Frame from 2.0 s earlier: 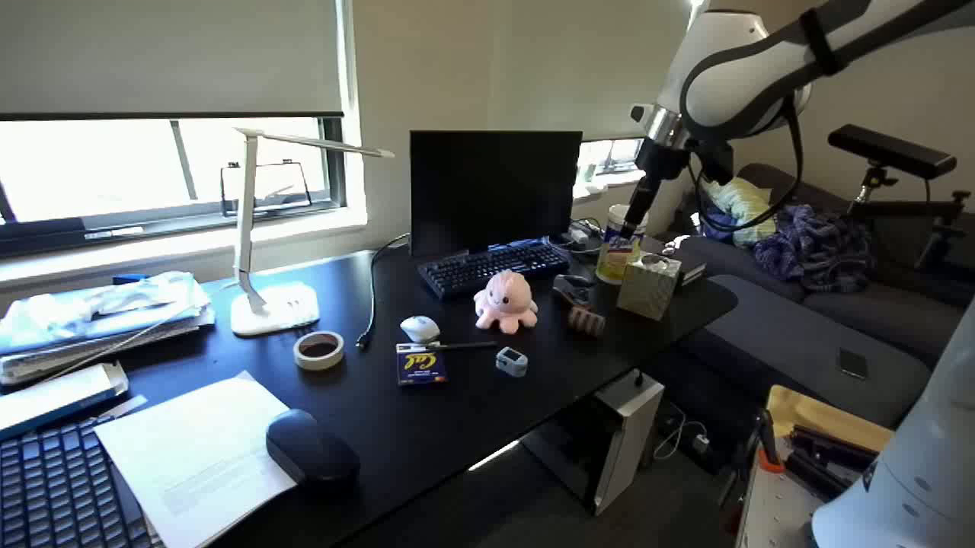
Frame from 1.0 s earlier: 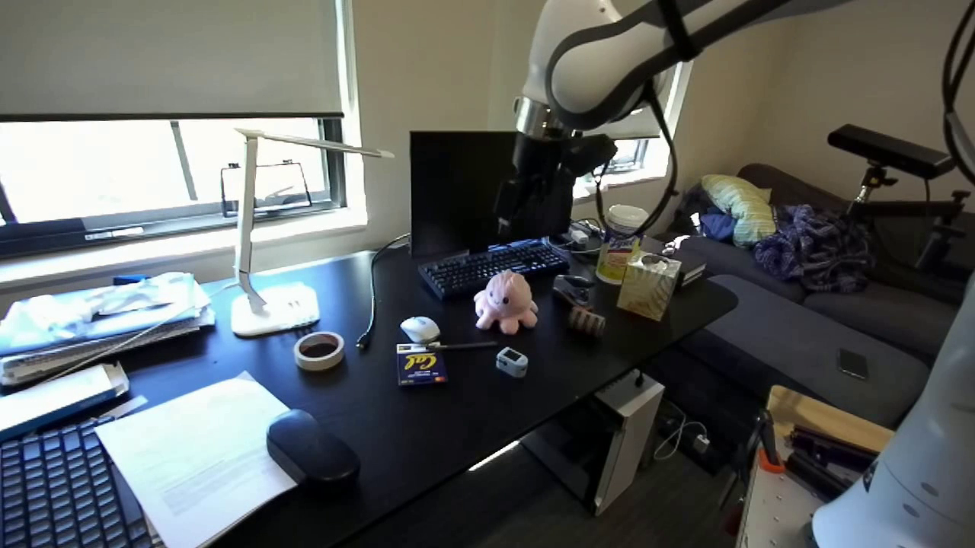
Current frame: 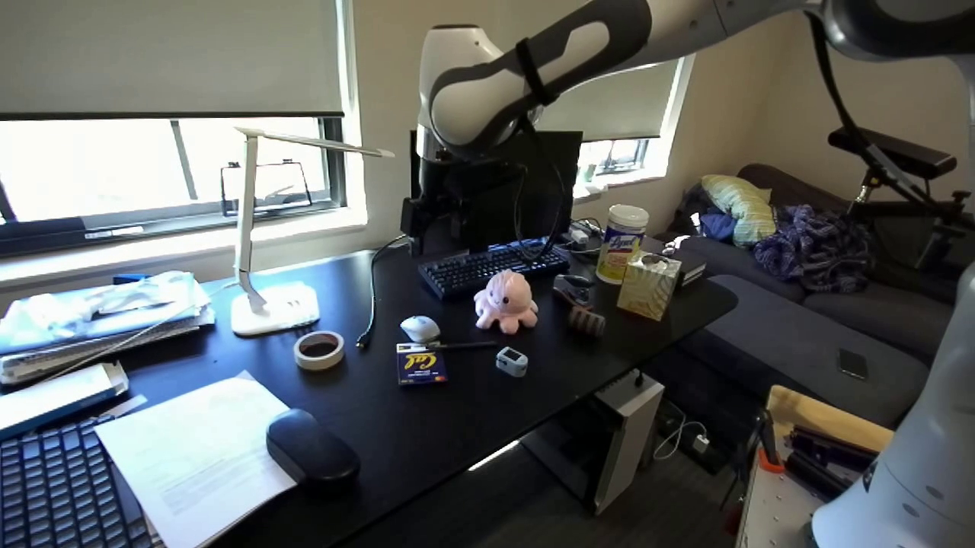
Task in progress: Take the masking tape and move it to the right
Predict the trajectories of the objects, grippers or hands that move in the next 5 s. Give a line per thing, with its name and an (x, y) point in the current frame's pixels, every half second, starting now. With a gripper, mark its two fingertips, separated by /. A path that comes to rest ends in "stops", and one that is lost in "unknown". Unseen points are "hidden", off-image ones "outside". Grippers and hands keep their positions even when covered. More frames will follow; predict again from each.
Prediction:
masking tape roll: (318, 350) (318, 350) (318, 350) (318, 350) (318, 350) (320, 351) (329, 354) (345, 358) (361, 362) (405, 347) (453, 315)
gripper: (455, 237)/(420, 251) (419, 269)/(382, 286) (396, 297)/(356, 316) (390, 309)/(350, 329) (389, 326)/(348, 342) (371, 330)/(329, 343) (378, 341)/(347, 353) (367, 354)/(357, 360) (365, 351)/(362, 355) (430, 331)/(426, 334) (480, 313)/(476, 314)

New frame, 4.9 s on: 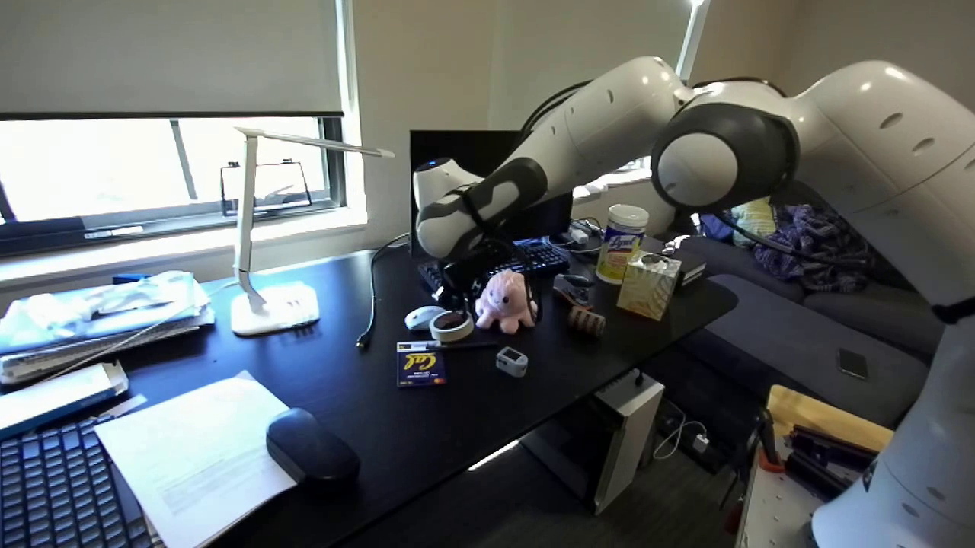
masking tape roll: (451, 326) (459, 286) (474, 249) (524, 253) (537, 269) (557, 274) (606, 299) (638, 321) (638, 326) (629, 326) (620, 326)
gripper: (471, 317)/(468, 319) (477, 295)/(473, 296) (494, 240)/(489, 241) (558, 254)/(554, 255) (558, 267)/(553, 268) (577, 268)/(573, 269) (630, 296)/(626, 297) (666, 322)/(661, 323) (665, 336)/(661, 335) (655, 329)/(651, 329) (635, 333)/(618, 330)

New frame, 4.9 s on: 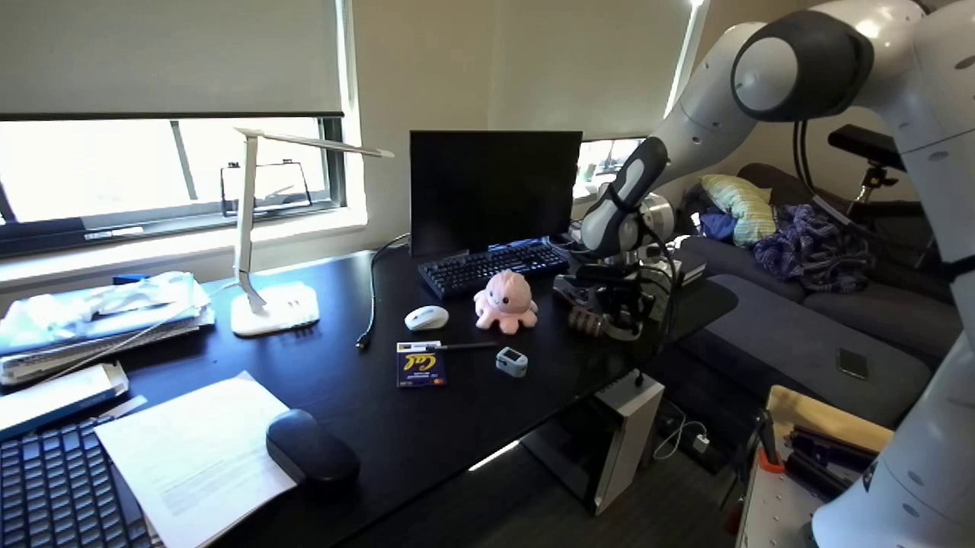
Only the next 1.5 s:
gripper: (636, 334)/(621, 330) (628, 317)/(596, 309) (613, 282)/(574, 276) (547, 270)/(505, 270)

